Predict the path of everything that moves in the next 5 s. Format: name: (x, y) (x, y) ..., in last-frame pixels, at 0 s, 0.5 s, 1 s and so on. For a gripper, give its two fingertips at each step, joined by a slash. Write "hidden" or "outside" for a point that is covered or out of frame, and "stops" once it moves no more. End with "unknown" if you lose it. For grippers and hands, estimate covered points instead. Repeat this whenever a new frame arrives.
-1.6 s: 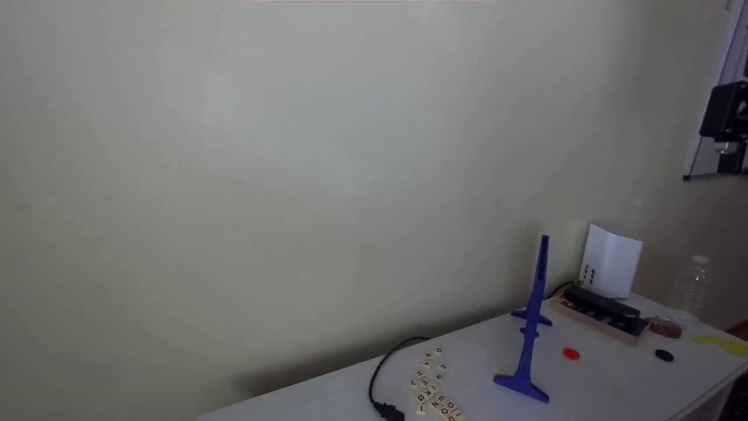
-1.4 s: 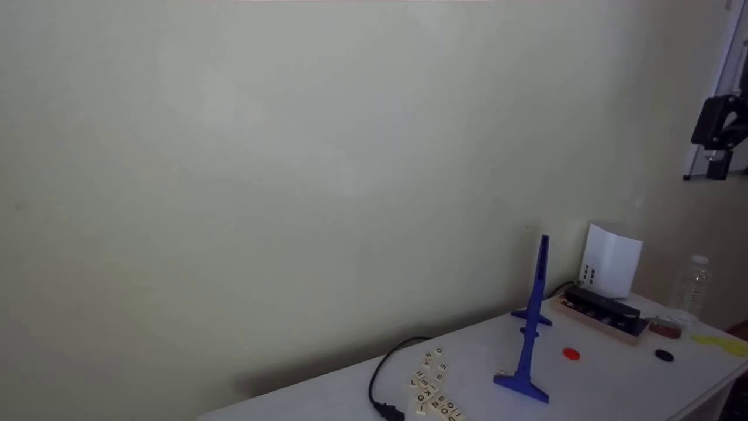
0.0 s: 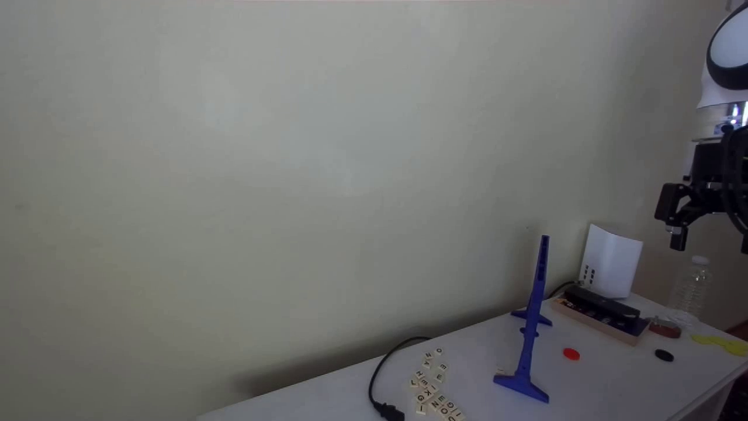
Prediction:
gripper: (747, 253)/(679, 249) (717, 278)/(657, 275) (688, 294)/(637, 294) (659, 310)/(614, 310) (640, 327)/(596, 323) (632, 337)/(589, 330) (626, 341)/(583, 334) (616, 342)/(574, 334) (607, 346)/(565, 337) (602, 348)/(560, 339) (600, 352)/(559, 342)

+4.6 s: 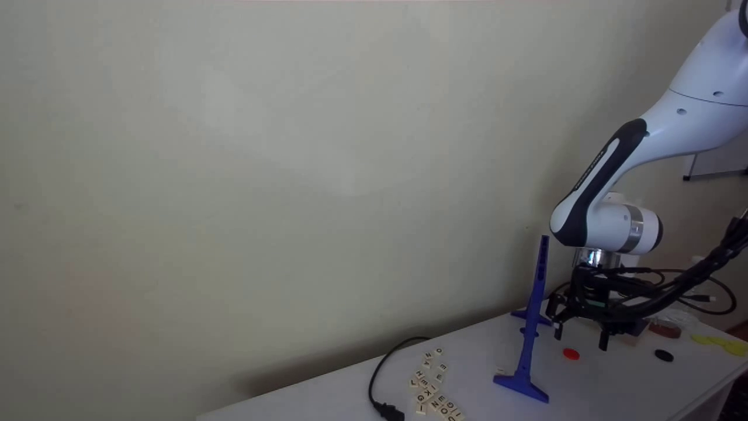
red game disc: (572, 353) (572, 353) (572, 353) (572, 353) (574, 353) (577, 353) (590, 355) (598, 357) stops
gripper: (601, 349)/(560, 339) (600, 352)/(559, 343) (595, 355)/(563, 348) (596, 355)/(561, 347) (584, 357)/(573, 354) (589, 356)/(582, 354) (603, 358)/(599, 357) (617, 361)/(606, 359) (630, 357)/(595, 351) (625, 350)/(582, 342) (619, 350)/(580, 343)

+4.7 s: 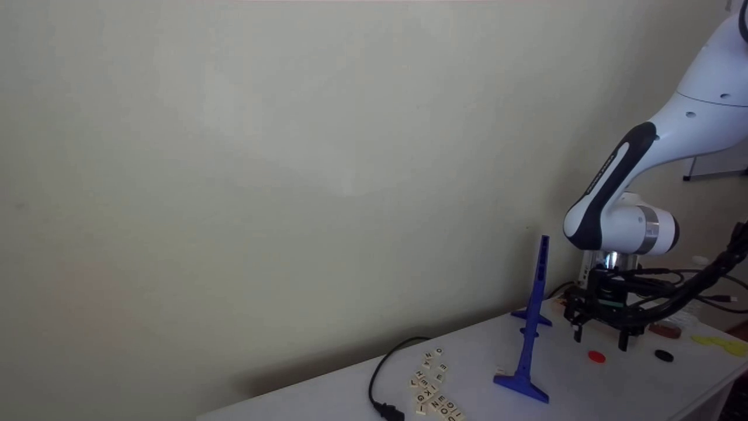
gripper: (622, 349)/(580, 341) (618, 352)/(580, 345) (615, 357)/(580, 350) (613, 356)/(579, 350) (603, 354)/(585, 351) (613, 356)/(576, 349) (606, 356)/(580, 351) (597, 353)/(585, 351) (601, 355)/(579, 350) (611, 358)/(569, 351) (611, 361)/(569, 354)

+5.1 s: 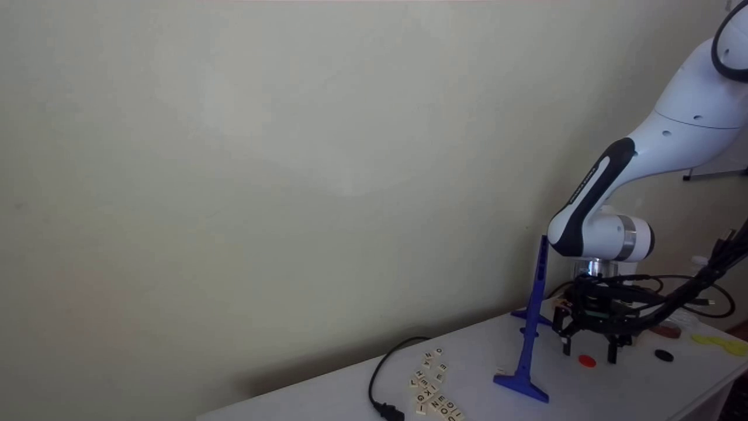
red game disc: (587, 361) (586, 361) (586, 360) (589, 358) (596, 355) (603, 352) (608, 331) (613, 309) (615, 284) (600, 261) (586, 244)
gripper: (611, 362)/(569, 355) (605, 364)/(575, 359) (601, 364)/(576, 359) (595, 360)/(579, 358) (602, 361)/(586, 358) (611, 354)/(595, 352) (619, 335)/(604, 333) (624, 306)/(609, 306) (620, 281)/(606, 281) (603, 257)/(591, 258) (590, 241)/(580, 242)

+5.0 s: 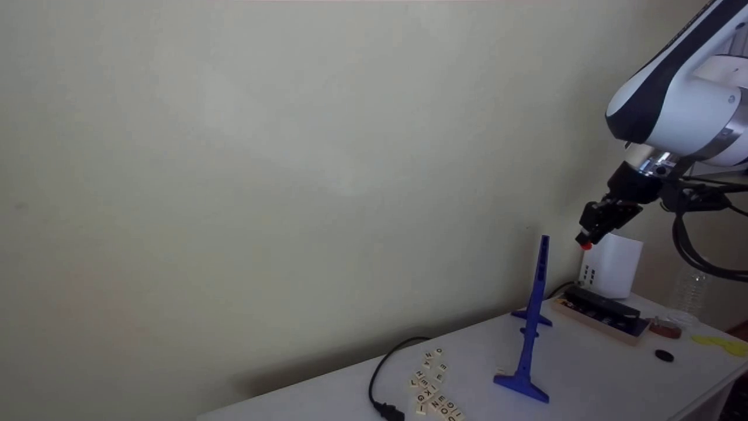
red game disc: (586, 244) (580, 237) (571, 232) (569, 231) (568, 228) (564, 230) (560, 232) (555, 235) (547, 237) stops
gripper: (590, 241)/(580, 242) (584, 233)/(576, 234) (574, 227)/(568, 230) (573, 228)/(566, 230) (572, 224)/(565, 226) (570, 226)/(564, 229) (567, 229)/(562, 232) (558, 231)/(554, 234) (550, 232)/(546, 235) stops

